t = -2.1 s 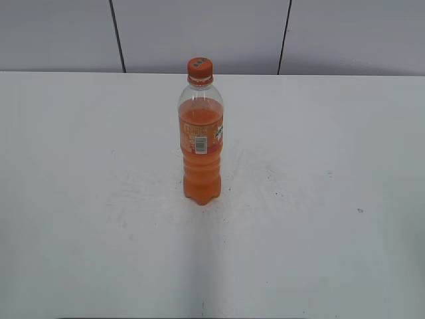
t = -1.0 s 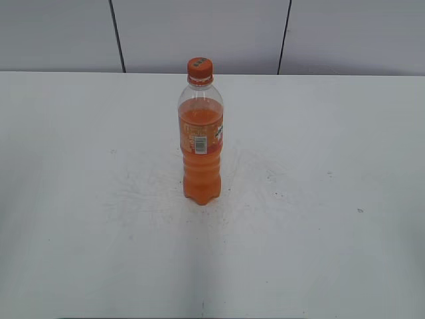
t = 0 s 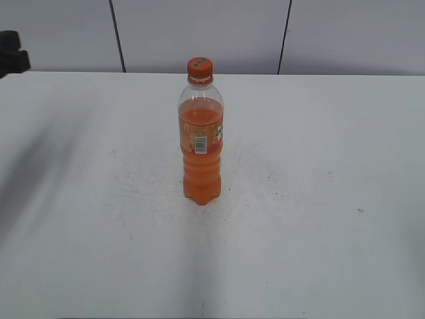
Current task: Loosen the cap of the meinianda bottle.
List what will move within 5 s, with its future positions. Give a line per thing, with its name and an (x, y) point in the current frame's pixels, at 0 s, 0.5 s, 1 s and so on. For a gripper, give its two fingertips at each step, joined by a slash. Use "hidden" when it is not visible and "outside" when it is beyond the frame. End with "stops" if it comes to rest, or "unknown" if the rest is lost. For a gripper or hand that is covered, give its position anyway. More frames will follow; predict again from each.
robot's left gripper: outside/(14, 29) (63, 65)/(82, 73) (96, 96)/(108, 124) (155, 124)/(162, 157) (206, 142)/(209, 173) (230, 148)/(232, 171) stops

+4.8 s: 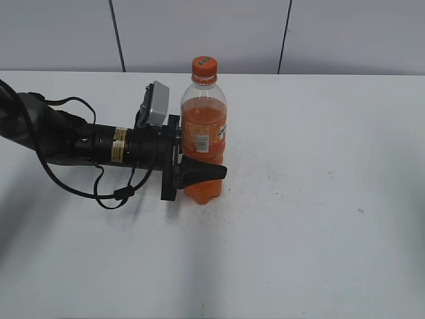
orange bottle cap: (205, 66) (205, 66) (205, 64) (205, 66) (205, 66) (205, 66) (205, 66) (205, 66) (204, 67) (203, 67) (205, 53)
robot's right gripper: outside outside outside (312, 51)/(351, 61) (217, 26)/(255, 37) (183, 60)/(222, 66) (182, 70)/(219, 75) (190, 71)/(212, 74) (187, 77)/(205, 71) (193, 82)/(199, 67) (194, 61)/(200, 45)

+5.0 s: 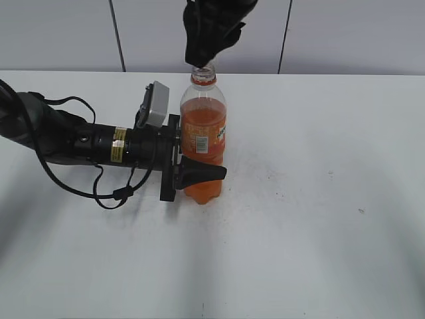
orange bottle cap: (205, 53) (245, 16) (355, 104) (402, 162) (371, 182) (365, 190) (360, 195) (357, 197) stops
robot's left gripper: (230, 151)/(232, 170) (230, 151)/(232, 170) (230, 151)/(232, 170) (230, 151)/(232, 170) (230, 151)/(232, 170) (230, 151)/(232, 170) (230, 151)/(232, 170) (230, 148)/(232, 177) (221, 129)/(223, 159) (221, 97)/(222, 129) (217, 17)/(219, 57)
robot's right gripper: (194, 61)/(200, 45) (236, 20)/(253, 11) (376, 97)/(395, 95) (379, 169)/(398, 169) (355, 185)/(372, 186) (350, 196)/(367, 197) (343, 195)/(373, 197) (336, 194)/(367, 199) (338, 183)/(369, 189) (345, 142)/(377, 148) (352, 127)/(385, 133)

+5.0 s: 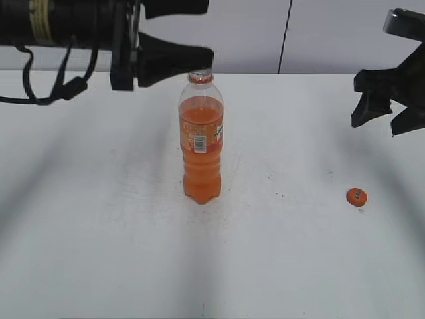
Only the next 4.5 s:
robot's left gripper: (216, 5)/(218, 46) outside outside outside/(12, 36) outside/(9, 77) outside/(34, 124) outside outside stops
robot's right gripper: (353, 125)/(387, 132) (377, 100)/(413, 107) (391, 108)/outside (402, 133)/outside (407, 121)/outside (408, 121)/outside outside outside outside outside

